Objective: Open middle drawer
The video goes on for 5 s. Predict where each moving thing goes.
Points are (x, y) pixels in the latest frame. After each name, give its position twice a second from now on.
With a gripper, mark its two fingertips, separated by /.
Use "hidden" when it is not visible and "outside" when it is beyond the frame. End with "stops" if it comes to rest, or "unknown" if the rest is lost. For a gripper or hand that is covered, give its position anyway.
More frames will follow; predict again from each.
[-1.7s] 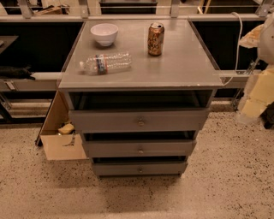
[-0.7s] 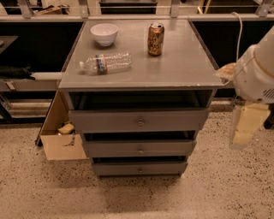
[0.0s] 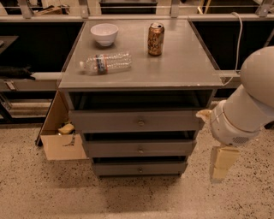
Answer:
robot gripper: (197, 115)/(216, 181) (194, 117)/(211, 179) (186, 125)/(201, 179) (177, 134)/(192, 181) (171, 140)/(185, 183) (170, 141)/(183, 182) (168, 140)/(180, 181) (165, 139)/(176, 178) (163, 138)/(171, 173) (162, 138)/(167, 165) (162, 141)/(165, 158)

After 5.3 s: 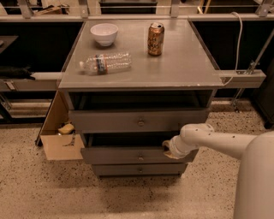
gray drawer with round knob: (140, 148) (140, 149) (140, 150) (140, 150) (140, 150) (140, 150) (140, 150) (140, 152) (140, 154) (140, 157) (140, 159)
robot gripper: (163, 144)/(164, 153) (163, 146)/(164, 154) (163, 148)/(164, 155) (163, 147)/(166, 161) (163, 142)/(170, 171) (162, 138)/(172, 176) (160, 143)/(172, 180) (160, 151)/(167, 177) (160, 156)/(165, 175) (161, 161)/(164, 175) (161, 166)/(164, 175)

